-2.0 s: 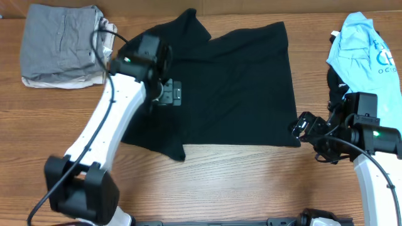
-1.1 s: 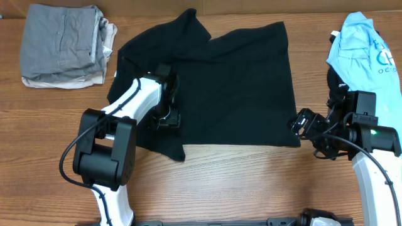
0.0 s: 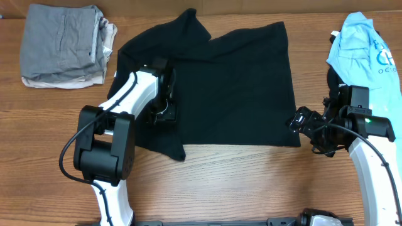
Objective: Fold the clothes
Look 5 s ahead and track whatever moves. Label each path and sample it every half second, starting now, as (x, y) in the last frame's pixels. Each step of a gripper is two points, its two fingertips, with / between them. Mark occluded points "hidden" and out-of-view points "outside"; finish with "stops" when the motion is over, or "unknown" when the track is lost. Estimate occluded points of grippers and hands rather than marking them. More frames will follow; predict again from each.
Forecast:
black t-shirt: (207, 90) (208, 89) (209, 88) (211, 85) (212, 84) (215, 84) (218, 86) (214, 89) (211, 89) (213, 87) (213, 87)
robot's left gripper: (157, 125)/(172, 125) (165, 125)/(165, 125) (162, 108)/(163, 108) (150, 92)/(150, 92) (148, 88)/(148, 88) (139, 83)/(139, 83) (117, 90)/(117, 90) (115, 104)/(116, 104) (127, 80)/(127, 80) (134, 79)/(134, 79) (121, 75)/(148, 71)
robot's right gripper: (287, 123)/(311, 141) (287, 123)/(312, 140) (287, 133)/(310, 150) (285, 140)/(300, 153) (287, 136)/(299, 149) (294, 153)/(294, 153) (309, 144)/(309, 144) (315, 146)/(315, 147) (315, 111)/(315, 111) (307, 105)/(307, 105) (296, 98)/(309, 107)

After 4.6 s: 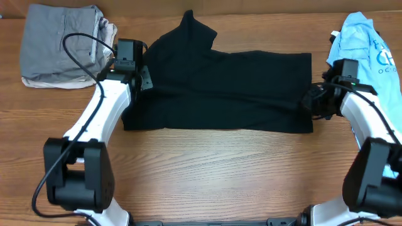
robot's left gripper: (135, 79)/(136, 79) (117, 70)/(147, 67) (110, 17)/(148, 18) (126, 7)/(161, 10) (155, 6)/(183, 12) (163, 22)/(187, 27) (167, 25)/(189, 30) (181, 24)/(181, 24) (174, 14)/(174, 14) (173, 26)/(173, 26) (166, 8)/(188, 11)
robot's right gripper: (303, 104)/(303, 104) (300, 94)/(315, 104) (326, 56)/(360, 69) (326, 44)/(361, 55) (314, 45)/(345, 56) (313, 46)/(344, 57) (313, 44)/(344, 55) (314, 44)/(343, 54) (303, 40)/(328, 48) (295, 51)/(316, 57) (294, 55)/(315, 62)

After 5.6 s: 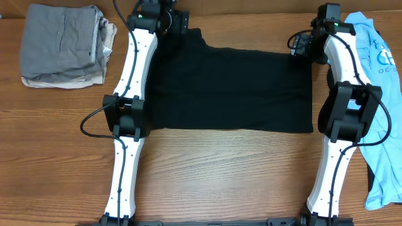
black t-shirt: (213, 87) (213, 87) (213, 87) (213, 87) (213, 87) (213, 87) (212, 88) (210, 90) (205, 94) (199, 100) (198, 107)
robot's left gripper: (162, 15)/(186, 19) (159, 11)/(184, 15) (160, 16)/(185, 20) (166, 20)/(184, 22) (168, 20)/(186, 22) (174, 30)/(180, 31) (174, 17)/(174, 17) (166, 42)/(166, 42) (155, 52)/(155, 52) (147, 77)/(147, 77) (135, 107)/(140, 108)
robot's right gripper: (295, 51)/(314, 58) (296, 53)/(311, 58) (301, 55)/(309, 58) (303, 57)/(308, 58) (303, 58)/(306, 59) (303, 59)/(306, 60) (301, 66)/(301, 66) (304, 74)/(304, 74) (295, 87)/(295, 87) (294, 88)/(294, 88) (288, 105)/(293, 107)

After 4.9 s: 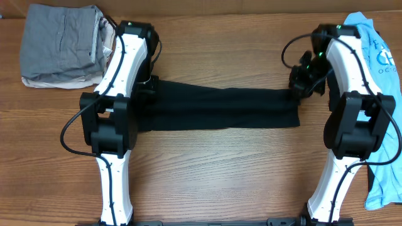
black t-shirt: (198, 107) (198, 107) (198, 107) (210, 107) (220, 108) (211, 108) (202, 108) (197, 108) (197, 108) (192, 108) (189, 104)
robot's left gripper: (139, 104)/(139, 104) (115, 95)/(145, 98) (106, 27)/(143, 23) (108, 21)/(146, 19) (110, 21)/(147, 20) (112, 22)/(149, 21) (115, 43)/(150, 41) (126, 89)/(156, 88) (140, 98)/(165, 101) (145, 105)/(155, 107) (149, 106)/(149, 106)
robot's right gripper: (292, 99)/(292, 100) (279, 103)/(301, 112) (284, 112)/(293, 115) (311, 113)/(312, 113) (291, 99)/(291, 99) (227, 99)/(228, 99) (216, 110)/(243, 109) (239, 99)/(266, 103) (239, 100)/(266, 102) (239, 99)/(266, 102) (239, 100)/(240, 100)

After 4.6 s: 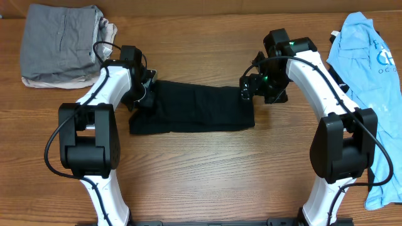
black t-shirt: (191, 108) (188, 103) (195, 103) (214, 108) (241, 110) (252, 109) (252, 109) (253, 109) (254, 109) (266, 118) (268, 119)
robot's left gripper: (149, 107)/(150, 107) (149, 100)/(149, 100) (168, 79)/(168, 79) (220, 90)/(220, 90) (248, 93)/(249, 93) (274, 80)/(301, 94) (216, 7)/(249, 15) (174, 13)/(207, 20) (172, 15)/(205, 21) (172, 16)/(205, 23) (174, 28)/(206, 35)
robot's right gripper: (241, 100)/(264, 102) (236, 105)/(236, 105) (234, 115)/(234, 115) (234, 115)/(234, 115) (271, 78)/(271, 78) (304, 69)/(306, 72) (262, 84)/(276, 90) (233, 105)/(251, 104) (254, 119)/(254, 119) (275, 141)/(276, 141) (271, 126)/(288, 138)

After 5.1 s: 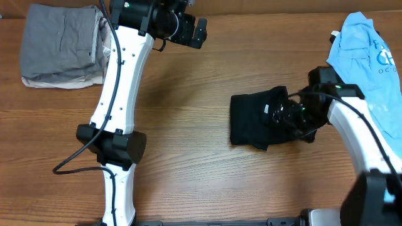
black t-shirt: (268, 119) (264, 119) (262, 119) (262, 119) (262, 119) (264, 120) (242, 107) (220, 95) (211, 90) stops
robot's left gripper: (175, 30)/(206, 36) (203, 42)/(232, 53) (221, 60)/(249, 73) (229, 82)/(252, 98) (239, 93)/(258, 110) (241, 110)/(260, 128) (220, 96)/(239, 116) (181, 71)/(203, 87) (187, 55)/(212, 71) (213, 78)/(234, 95) (217, 93)/(237, 111)
robot's right gripper: (269, 119)/(292, 134) (273, 113)/(297, 130) (281, 112)/(306, 129) (288, 108)/(313, 126) (302, 108)/(325, 127) stops

